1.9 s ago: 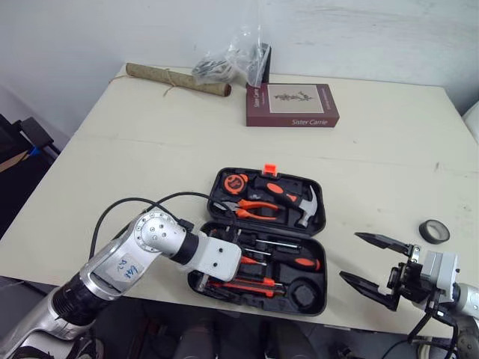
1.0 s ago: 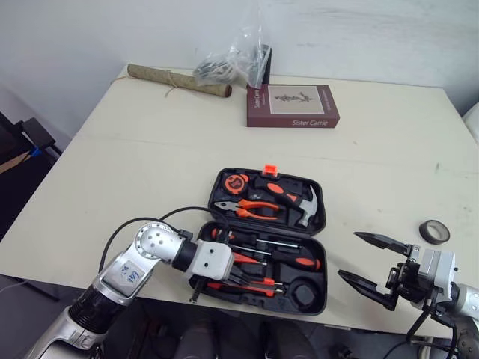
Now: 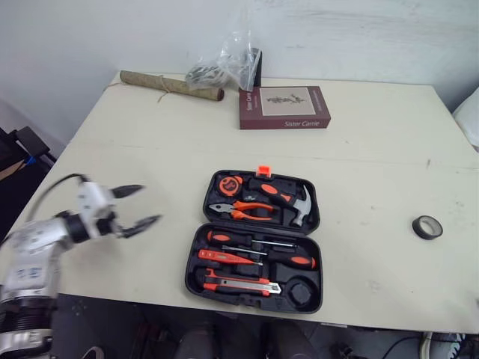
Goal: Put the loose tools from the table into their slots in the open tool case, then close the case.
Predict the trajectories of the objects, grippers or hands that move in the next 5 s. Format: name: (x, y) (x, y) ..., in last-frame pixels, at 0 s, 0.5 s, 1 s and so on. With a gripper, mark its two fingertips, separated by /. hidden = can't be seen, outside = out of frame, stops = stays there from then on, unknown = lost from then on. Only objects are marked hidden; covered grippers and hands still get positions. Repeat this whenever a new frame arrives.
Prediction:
black tape roll: (433, 230) (433, 230) (433, 230) (433, 230) (408, 212) (331, 256) (311, 275) (308, 285) (304, 292) (302, 295) (303, 296)
left gripper: (145, 186)/(162, 216) (121, 176)/(144, 201) (189, 181)/(201, 220) (234, 190)/(239, 239) (234, 200)/(232, 256) (226, 210)/(224, 263) (225, 214)/(223, 266) (227, 217)/(225, 269) (227, 218)/(225, 271) (226, 219)/(224, 271) (208, 211)/(210, 254)
right gripper: outside outside outside (421, 228)/(411, 245) (403, 215)/(399, 222) (334, 262)/(332, 272) (316, 282)/(314, 293) (313, 292)/(312, 301) (309, 297)/(309, 305) (299, 295)/(301, 302) (292, 280)/(294, 286)

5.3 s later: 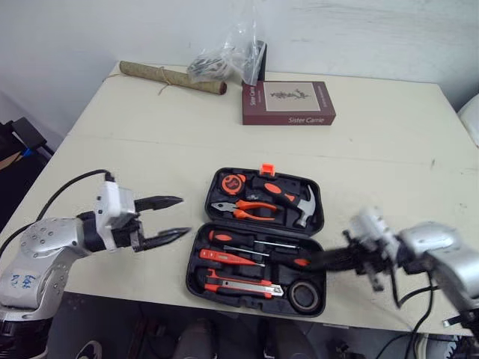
black tape roll: (303, 296) (303, 296) (304, 288) (308, 268) (308, 268) (308, 268) (307, 258) (307, 249) (301, 243) hidden hidden
black tool case with orange latch: (259, 242) (259, 242) (260, 236) (262, 221) (262, 221) (262, 219) (262, 211) (262, 203) (264, 190) (269, 214) (270, 226)
orange utility knife: (243, 286) (243, 286) (245, 279) (249, 263) (249, 263) (249, 263) (249, 254) (249, 245) (245, 237) hidden hidden
left gripper: (184, 200)/(192, 228) (196, 217)/(197, 220) (211, 214)/(211, 217) (215, 207)/(215, 210) (167, 170)/(183, 187) (213, 182)/(213, 186) (218, 177)/(218, 180) (223, 171)/(223, 174) (210, 162)/(210, 166) (172, 171)/(175, 176) (163, 184)/(166, 189)
right gripper: (293, 260)/(294, 266) (328, 251)/(328, 254) (309, 235)/(309, 239) (305, 217)/(305, 221) (348, 187)/(332, 203) (308, 195)/(308, 200) (307, 188)/(307, 193) (305, 182)/(305, 186) (316, 174)/(314, 179) (337, 217)/(332, 228) (336, 243)/(331, 256)

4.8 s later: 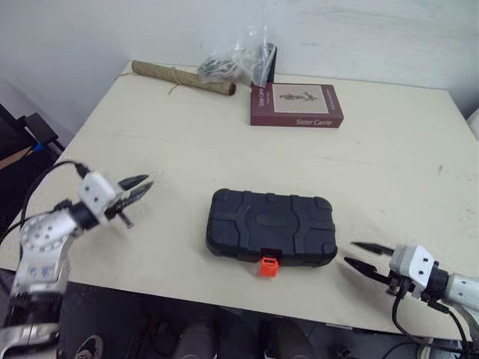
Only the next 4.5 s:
black tool case with orange latch: (272, 228) (268, 224) (259, 217) (262, 216) (264, 215) (264, 215) (262, 215) (255, 214) (250, 215) (250, 215)
left gripper: (149, 176)/(153, 182) (184, 196)/(186, 201) (213, 218)/(213, 222) (243, 203)/(244, 207) (269, 199)/(270, 203) (280, 205)/(280, 209) (278, 201)/(278, 204) (274, 201)/(273, 204) (262, 199)/(263, 207) (249, 194)/(251, 209)
right gripper: (350, 242)/(344, 258) (316, 243)/(313, 253) (289, 231)/(289, 235) (307, 224)/(306, 227) (313, 224)/(312, 227) (308, 236)/(307, 240) (304, 238)/(303, 242) (291, 220)/(290, 224) (301, 206)/(298, 212) (318, 201)/(313, 212)

